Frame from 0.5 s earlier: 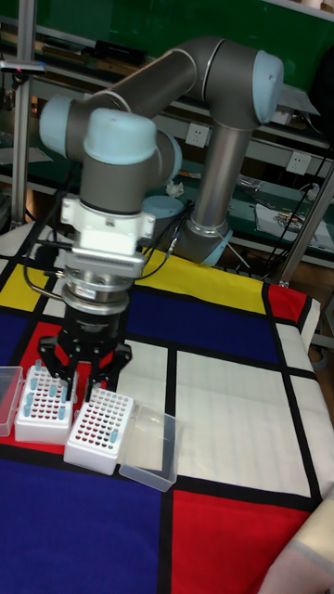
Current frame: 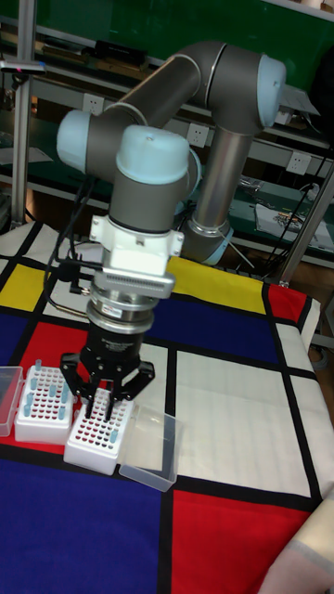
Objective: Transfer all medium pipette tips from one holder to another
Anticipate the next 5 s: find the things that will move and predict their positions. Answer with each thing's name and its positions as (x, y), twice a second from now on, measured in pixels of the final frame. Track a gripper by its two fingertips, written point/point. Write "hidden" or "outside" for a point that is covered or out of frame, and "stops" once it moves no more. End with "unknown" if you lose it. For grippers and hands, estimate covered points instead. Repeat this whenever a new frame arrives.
light blue pipette tip: (113, 439) (113, 439) (113, 439) (113, 439) (113, 439) (112, 439) (110, 439) (111, 439) (111, 439) (110, 431) (108, 418)
black two-finger gripper: (88, 418)/(108, 420) (96, 430)/(116, 432) (103, 443)/(124, 444) (104, 449)/(124, 451) (104, 449)/(123, 451) (104, 447)/(119, 449) (104, 445)/(115, 447) (105, 443)/(116, 445) (107, 442)/(117, 444) (107, 432)/(116, 434) (105, 417)/(114, 419)

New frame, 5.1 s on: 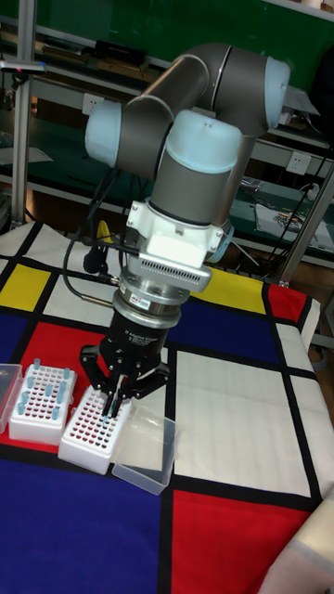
light blue pipette tip: (108, 415) (87, 407) (67, 399) (46, 391) (38, 394) (39, 395) (40, 396) (41, 399) (40, 403) (39, 408) (39, 408)
black two-finger gripper: (104, 414)/(114, 417) (84, 406)/(93, 408) (64, 398)/(73, 400) (43, 390)/(53, 392) (35, 393)/(44, 394) (36, 393)/(45, 395) (37, 395)/(46, 396) (37, 396)/(47, 397) (37, 396)/(49, 397) (36, 396)/(52, 396) (50, 401)/(62, 402)

